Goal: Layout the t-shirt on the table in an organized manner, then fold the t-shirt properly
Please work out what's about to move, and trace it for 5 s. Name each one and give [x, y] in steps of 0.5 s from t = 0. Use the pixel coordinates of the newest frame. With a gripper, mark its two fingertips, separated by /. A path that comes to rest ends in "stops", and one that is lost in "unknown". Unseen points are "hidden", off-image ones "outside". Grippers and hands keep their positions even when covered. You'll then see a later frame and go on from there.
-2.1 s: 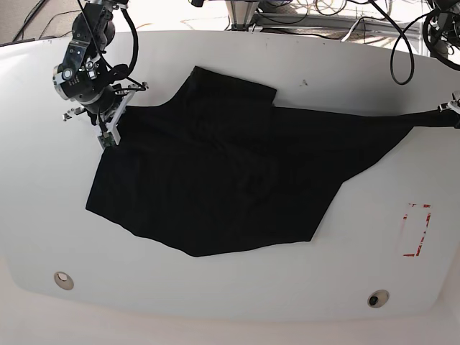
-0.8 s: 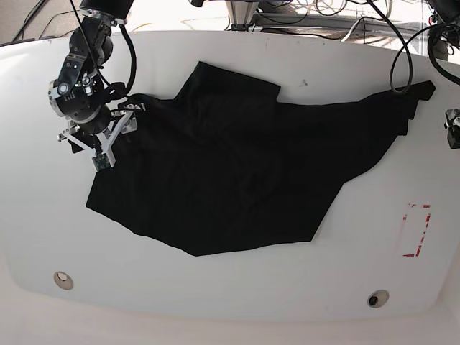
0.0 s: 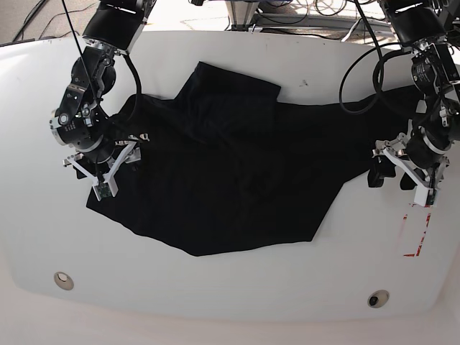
black t-shirt: [243, 156] [243, 156] [243, 156] [243, 156] [243, 156] [244, 156] [246, 158] [266, 156] [281, 149] [281, 145] [282, 142]
robot's left gripper: [401, 192]/[373, 190] [333, 190]/[306, 185] [304, 171]/[279, 168] [286, 169]/[261, 165] [264, 168]/[239, 163] [247, 168]/[238, 165] [253, 173]/[252, 172] [305, 157]/[304, 156] [344, 128]/[343, 128] [352, 119]/[351, 119] [352, 116]/[351, 116]
robot's right gripper: [135, 170]/[108, 176] [136, 171]/[109, 177] [136, 170]/[109, 176] [136, 170]/[109, 176] [136, 170]/[109, 176] [136, 170]/[109, 176] [136, 171]/[109, 177] [135, 170]/[109, 175] [141, 173]/[115, 178] [127, 175]/[104, 174] [123, 182]/[102, 179]

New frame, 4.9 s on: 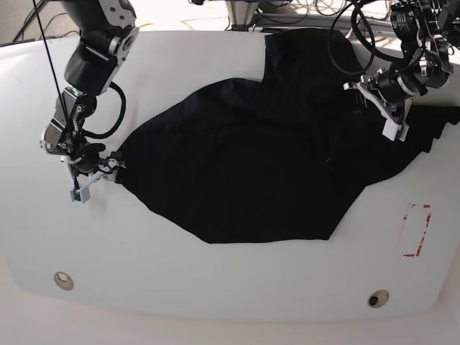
black t-shirt: [282, 142] [282, 142] [285, 142] [288, 145] [299, 167] [319, 216] [319, 267] [310, 293] [307, 278] [301, 243] [294, 204]
robot's left gripper: [352, 116]/[351, 116] [353, 118]/[352, 118] [358, 120]/[357, 120] [359, 124]/[358, 124] [391, 171]/[390, 171] [423, 266]/[421, 266] outside outside outside [433, 257]/[431, 258] [431, 171]/[430, 171]
robot's right gripper: [122, 182]/[101, 179] [126, 181]/[106, 177] [139, 175]/[118, 173] [131, 170]/[131, 170] [115, 183]/[115, 183] [107, 243]/[106, 243] [111, 300]/[111, 300] outside [87, 314]/[87, 315] [106, 245]/[105, 245] [129, 176]/[129, 176]

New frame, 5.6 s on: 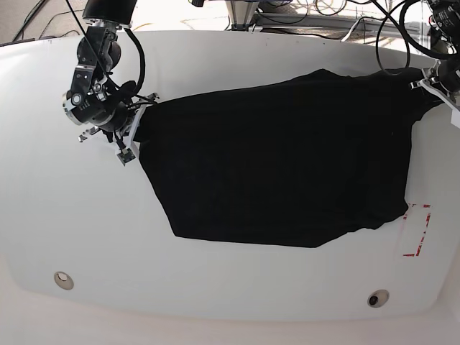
black t-shirt: [285, 156] [282, 147] [281, 144] stops
robot's left gripper: [420, 106]/[419, 106] [425, 99]/[411, 102] [441, 121]/[417, 127] outside/[439, 142] [439, 190]/[413, 193] [382, 220]/[351, 215] [380, 221]/[349, 215] [392, 219]/[361, 213] [400, 220]/[370, 216] [399, 215]/[369, 212] [399, 215]/[369, 212]
robot's right gripper: [135, 134]/[134, 134] [146, 118]/[121, 130] [142, 130]/[109, 143] [156, 152]/[122, 164] [192, 137]/[158, 147] [209, 118]/[176, 131] [233, 99]/[201, 118] [248, 70]/[224, 99] [251, 60]/[232, 93] [243, 61]/[225, 94] [240, 67]/[226, 92]

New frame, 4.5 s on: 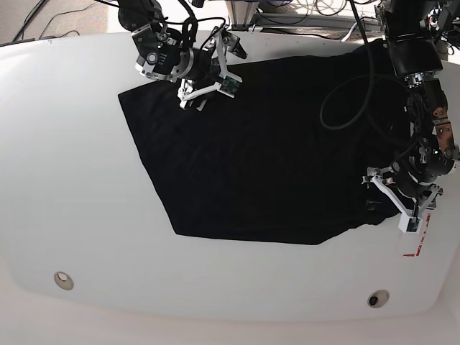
robot's left gripper: [399, 216]/[369, 212] [399, 215]/[369, 212] [400, 215]/[369, 212] [400, 215]/[369, 211] [402, 201]/[372, 198] [408, 185]/[377, 180] [429, 156]/[399, 154] [440, 143]/[411, 143] [439, 143]/[410, 144] [436, 142]/[407, 142] [430, 128]/[402, 128]
robot's right gripper: [244, 61]/[225, 94] [240, 67]/[226, 92] [236, 72]/[226, 88] [236, 67]/[225, 87] [239, 90]/[216, 126] [203, 174]/[173, 199] [185, 205]/[156, 219] [185, 197]/[157, 207] [202, 192]/[178, 201] [186, 194]/[185, 194] [184, 193]/[183, 193]

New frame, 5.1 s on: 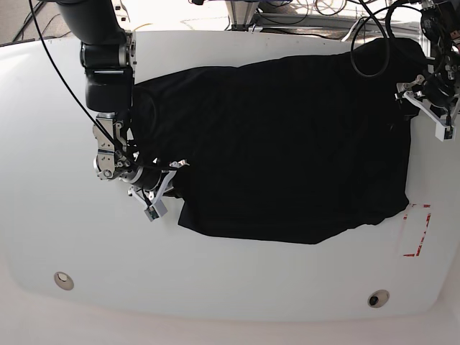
black t-shirt: [281, 141] [281, 141] [279, 142] [272, 144] [271, 140] [272, 134] [272, 130] stops
robot's left gripper: [431, 124]/[403, 125] [436, 110]/[411, 114] [421, 109]/[400, 111] [402, 146]/[389, 145] [394, 185]/[387, 184] [392, 199]/[372, 195] [416, 200]/[394, 196] [432, 166]/[408, 160] [438, 142]/[415, 136] [436, 142]/[413, 136] [428, 139]/[404, 134]
robot's right gripper: [184, 193]/[183, 193] [183, 193]/[182, 193] [183, 192]/[182, 193] [171, 182]/[170, 183] [164, 145]/[163, 145] [167, 116]/[159, 119] [160, 151]/[123, 166] [176, 194]/[142, 209] [182, 202]/[151, 211] [202, 199]/[171, 207] [218, 194]/[195, 201]

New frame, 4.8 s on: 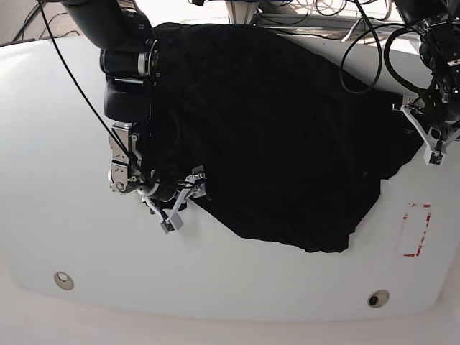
black t-shirt: [271, 129] [271, 129] [269, 128] [262, 127] [259, 128] [258, 128] [257, 131] [256, 137] [262, 142] [265, 137] [265, 137]
robot's left gripper: [430, 139]/[406, 134] [428, 139]/[404, 134] [413, 133]/[390, 128] [393, 111]/[370, 106] [376, 100]/[353, 94] [355, 102]/[333, 95] [346, 109]/[324, 104] [350, 125]/[342, 123] [393, 153]/[386, 152] [401, 188]/[389, 187] [398, 176]/[380, 172]
robot's right gripper: [213, 196]/[184, 205] [216, 194]/[199, 199] [200, 188]/[199, 188] [174, 175]/[172, 175] [170, 172]/[168, 172] [170, 172]/[168, 173] [170, 172]/[168, 173] [170, 172]/[169, 172] [174, 166]/[173, 166] [182, 147]/[180, 148] [183, 171]/[149, 185]

